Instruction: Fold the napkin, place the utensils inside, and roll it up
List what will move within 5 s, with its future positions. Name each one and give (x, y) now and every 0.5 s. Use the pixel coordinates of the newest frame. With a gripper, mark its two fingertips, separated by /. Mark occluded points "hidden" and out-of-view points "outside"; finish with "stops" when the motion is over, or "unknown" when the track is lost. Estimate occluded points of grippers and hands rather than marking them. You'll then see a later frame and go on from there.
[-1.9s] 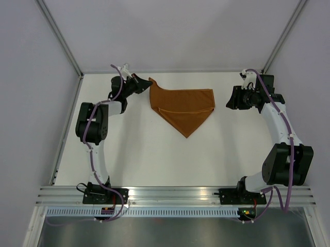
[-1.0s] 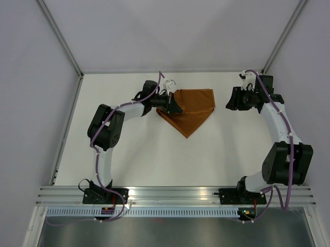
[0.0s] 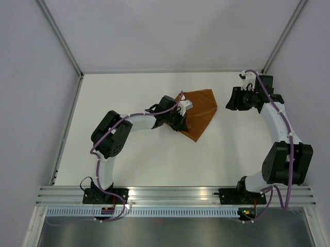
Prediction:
robot's left gripper: (187, 129)/(187, 129) (188, 131)/(189, 132) (188, 129)/(192, 134) (190, 129)/(194, 134) (192, 131)/(196, 136) (196, 125)/(200, 131) (164, 90)/(173, 94) (141, 95)/(152, 96) (138, 101)/(149, 102) (141, 105)/(152, 106) (142, 108)/(153, 108)
robot's right gripper: (227, 106)/(233, 106) (227, 106)/(233, 106) (227, 107)/(233, 107) (227, 107)/(233, 107) (227, 107)/(233, 107) (227, 107)/(233, 107) (211, 108)/(217, 106) (179, 116)/(184, 112) (173, 126)/(178, 119) (177, 133)/(182, 126) (180, 131)/(185, 125)

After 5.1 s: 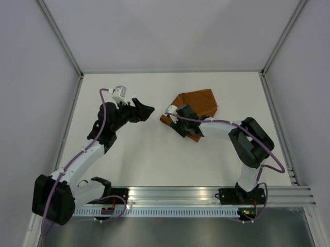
brown cloth napkin: (191, 113) (191, 113) (191, 113) (191, 113) (190, 113) (186, 114) (183, 115) stops
robot's left gripper: (142, 108)/(153, 108) (144, 109)/(155, 107) (155, 105)/(163, 103) (162, 109)/(166, 108) (164, 112)/(168, 110) (162, 122)/(165, 120) (156, 122)/(163, 119) (151, 105)/(160, 102) (149, 101)/(160, 100) (149, 102)/(160, 101) (148, 110)/(159, 109)
robot's right gripper: (180, 131)/(185, 125) (181, 133)/(186, 126) (204, 119)/(210, 114) (217, 126)/(218, 125) (212, 115)/(213, 114) (204, 110)/(205, 109) (205, 108)/(211, 105) (197, 127)/(201, 118) (186, 136)/(187, 125) (182, 141)/(183, 131) (181, 136)/(182, 128)

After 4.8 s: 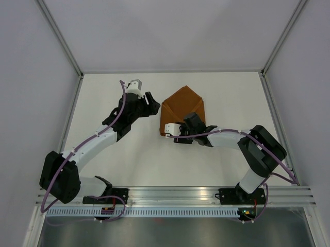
brown cloth napkin: (183, 115) (183, 115) (183, 114) (183, 114) (183, 115) (184, 117) (184, 119) (185, 120) (185, 121) (186, 121) (188, 121)
robot's left gripper: (149, 106)/(159, 105) (148, 110)/(158, 110) (148, 110)/(159, 110) (148, 111)/(158, 111) (145, 108)/(155, 110) (144, 110)/(156, 116) (171, 125)/(179, 137) (181, 132)/(185, 145) (183, 134)/(185, 148) (183, 135)/(184, 143) (184, 140)/(185, 142)
robot's right gripper: (182, 138)/(182, 129) (181, 135)/(181, 128) (181, 134)/(181, 130) (181, 134)/(181, 133) (181, 134)/(181, 133) (182, 136)/(182, 136) (183, 139)/(183, 139) (184, 141)/(184, 140) (185, 142)/(185, 142) stops

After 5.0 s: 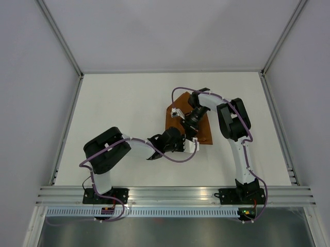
brown cloth napkin: (188, 121) (185, 120) (183, 119) (183, 123) stops
robot's left gripper: (185, 140)/(185, 141) (186, 142)/(186, 142) (187, 143)/(187, 143) (181, 144)/(181, 144) (181, 145)/(181, 145) (180, 146)/(180, 146) (180, 147)/(180, 147) (180, 146)/(180, 146) (179, 138)/(181, 141) (171, 128)/(174, 130) (164, 120)/(169, 123)
robot's right gripper: (187, 142)/(187, 142) (189, 144)/(189, 141) (193, 132)/(195, 126) (204, 130)/(207, 123) (197, 143)/(199, 132) (189, 149)/(188, 136) (187, 147)/(185, 138) (187, 144)/(186, 141) stops

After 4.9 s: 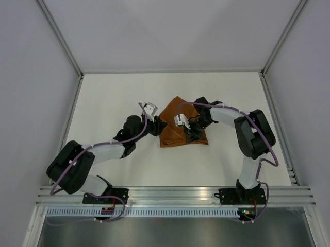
brown cloth napkin: (182, 125) (184, 127) (184, 128) (185, 128) (185, 129) (185, 129) (186, 128) (187, 128) (187, 129) (186, 131) (186, 132)
robot's left gripper: (163, 120)/(167, 123) (173, 126)/(178, 133) (185, 141)/(187, 151) (186, 143)/(187, 152) (188, 143)/(188, 151) (190, 144)/(189, 149) (190, 148)/(190, 148) (189, 148)/(189, 148) (190, 148)/(190, 148) (189, 151)/(189, 151) (188, 153)/(188, 153)
robot's right gripper: (187, 142)/(187, 141) (190, 147)/(190, 146) (191, 148)/(191, 147) (191, 149)/(191, 149) (191, 149)/(191, 149) (191, 149)/(191, 149) (191, 149)/(191, 148) (193, 141)/(193, 138) (203, 138)/(203, 133) (203, 138)/(205, 130) (195, 152)/(195, 142)

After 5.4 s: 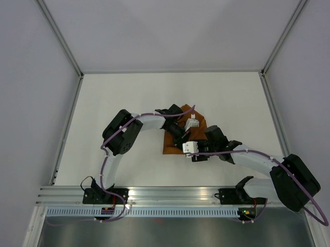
brown cloth napkin: (186, 133) (186, 133) (187, 132) (190, 131) (193, 132) (195, 134) stops
robot's left gripper: (188, 153)/(188, 153) (188, 153)/(188, 153) (186, 149)/(187, 151) (182, 135)/(183, 137) (172, 125)/(175, 128) (186, 134)/(189, 141) (194, 144)/(195, 152) (196, 145)/(197, 154) (197, 147)/(197, 156) (196, 148)/(197, 157) (194, 146)/(195, 156)
robot's right gripper: (193, 156)/(192, 146) (191, 152)/(191, 148) (191, 151)/(191, 150) (194, 152)/(194, 151) (197, 151)/(197, 150) (200, 153)/(199, 152) stops

